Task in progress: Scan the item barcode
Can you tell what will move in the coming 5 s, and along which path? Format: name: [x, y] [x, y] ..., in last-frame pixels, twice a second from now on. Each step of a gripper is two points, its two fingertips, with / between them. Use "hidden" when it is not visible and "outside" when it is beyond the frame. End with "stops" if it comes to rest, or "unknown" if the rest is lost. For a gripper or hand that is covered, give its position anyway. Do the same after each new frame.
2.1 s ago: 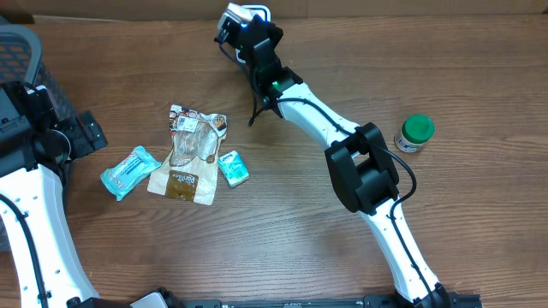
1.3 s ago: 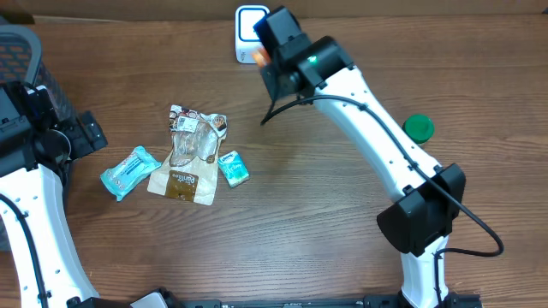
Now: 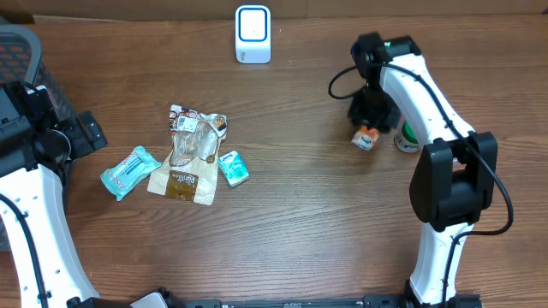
small teal tissue pack: [233, 169] [233, 169] [233, 169] [233, 169] [234, 170] [233, 165] [240, 136] [272, 94] [274, 96] [258, 118] [283, 53]
robot's right gripper: [367, 128]/[382, 130] [270, 152]/[282, 149] [250, 167]/[259, 163] [248, 176]/[256, 174] [250, 179]/[255, 178] [249, 178]/[249, 178] [251, 142]/[251, 142] [284, 109]/[284, 109] [282, 106]/[282, 106] [274, 154]/[274, 154] [293, 47]/[293, 47]

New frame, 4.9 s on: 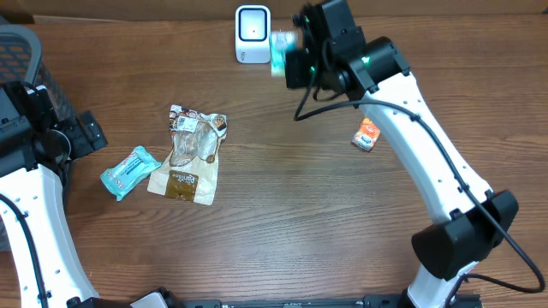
small teal tissue pack: [283, 53] hidden [254, 9] [252, 24] [264, 29] [295, 62] [326, 96] [353, 117] [366, 125] [369, 130] [370, 127]
robot's right gripper: [297, 70]/[297, 70] outside [269, 19]/[269, 19] [270, 27]/[270, 27] [278, 28]/[278, 28] [290, 36]/[290, 36] [326, 119]/[326, 119] [371, 124]/[372, 124] [376, 132]/[385, 134] [358, 123]/[397, 130] [262, 113]/[294, 108]

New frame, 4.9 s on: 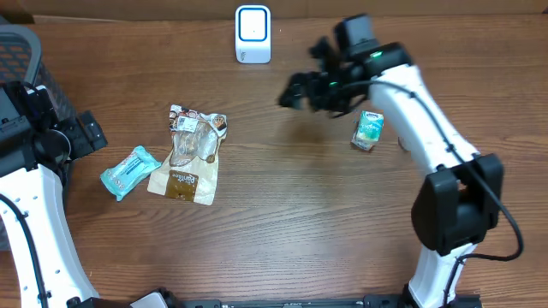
beige and brown snack pouch: [190, 155] [190, 155] [189, 155] [186, 159] [200, 167] [266, 159] stops
robot's left gripper: [47, 154]/[94, 132] [47, 154]/[94, 132] [47, 154]/[94, 132] [47, 154]/[94, 132] [47, 154]/[94, 132] [47, 154]/[94, 132] [47, 154]/[94, 132] [47, 154]/[94, 132] [93, 129]/[119, 111] [222, 134]/[223, 134] [254, 166]/[254, 166]
robot's right gripper: [283, 107]/[317, 104] [226, 139]/[245, 139] [216, 146]/[231, 147] [211, 152]/[216, 152] [232, 156]/[232, 156] [291, 144]/[291, 144] [293, 149]/[293, 149] stops

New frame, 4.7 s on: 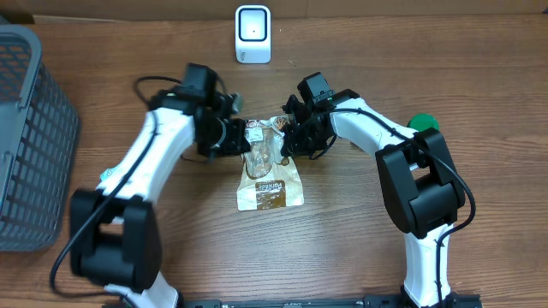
beige and brown snack pouch: [266, 164] [269, 162] [271, 159] [271, 159] [271, 161] [263, 165] [257, 165] [259, 146] [272, 124] [287, 110] [285, 25]
robot's left gripper: [246, 150]/[246, 150] [254, 169]/[254, 169] [258, 167]/[258, 167] [259, 167]/[259, 167] [258, 167]/[258, 167] [253, 167]/[253, 167] [205, 128]/[205, 128] [151, 133]/[178, 123] [144, 130]/[184, 115] stops
robot's right gripper: [291, 151]/[291, 151] [290, 152]/[292, 151] [293, 154]/[302, 153] [284, 156]/[294, 155] [274, 162]/[279, 162] [271, 162]/[271, 162] [264, 168]/[265, 168] [264, 146]/[264, 146] [280, 133]/[280, 133] [294, 126]/[294, 126] [291, 32]/[291, 32]

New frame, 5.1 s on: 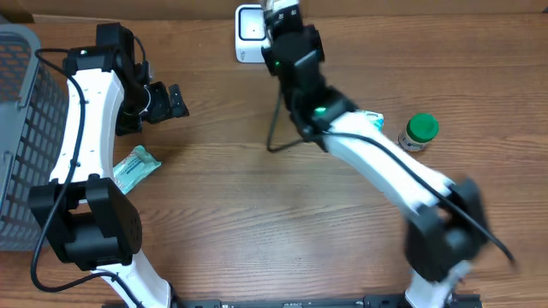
beige and brown snack pouch: [281, 7] [270, 11] [259, 15] [247, 19] [257, 3] [271, 11] [275, 15] [276, 12] [307, 58] [335, 96] [370, 141]
robot's right gripper: [292, 20]/[292, 20] [290, 32]/[290, 32] [286, 29]/[286, 29] [260, 12]/[260, 12] outside [285, 7]/[285, 7] [288, 10]/[288, 10] outside [317, 54]/[317, 54] [353, 118]/[353, 118] [386, 136]/[386, 136]

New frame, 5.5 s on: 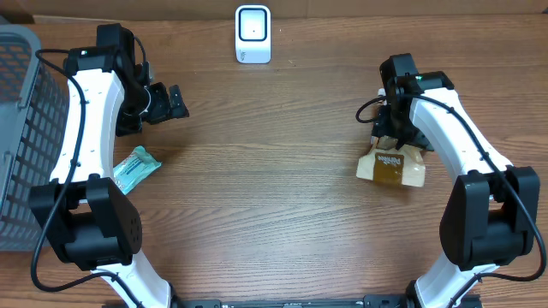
teal wet wipes pack: [130, 173] [130, 173] [130, 173] [130, 173] [130, 173] [130, 173] [133, 172] [170, 168] [216, 163] [244, 160] [244, 160]
robot's left gripper: [144, 130]/[183, 115] [144, 130]/[183, 115] [144, 130]/[183, 115] [146, 129]/[185, 114] [129, 153]/[144, 146] [127, 163]/[144, 156] [144, 169]/[149, 167] [208, 157]/[212, 156] [243, 157]/[254, 156] [176, 108]/[210, 100] [122, 113]/[164, 97]
robot's right gripper: [393, 134]/[432, 141] [395, 114]/[439, 123] [328, 102]/[366, 105] [302, 133]/[337, 133] [303, 132]/[340, 132] [304, 132]/[341, 133] [304, 132]/[341, 132] [304, 132]/[341, 132] [305, 132]/[343, 132] [288, 144]/[323, 146] [270, 151]/[296, 153]

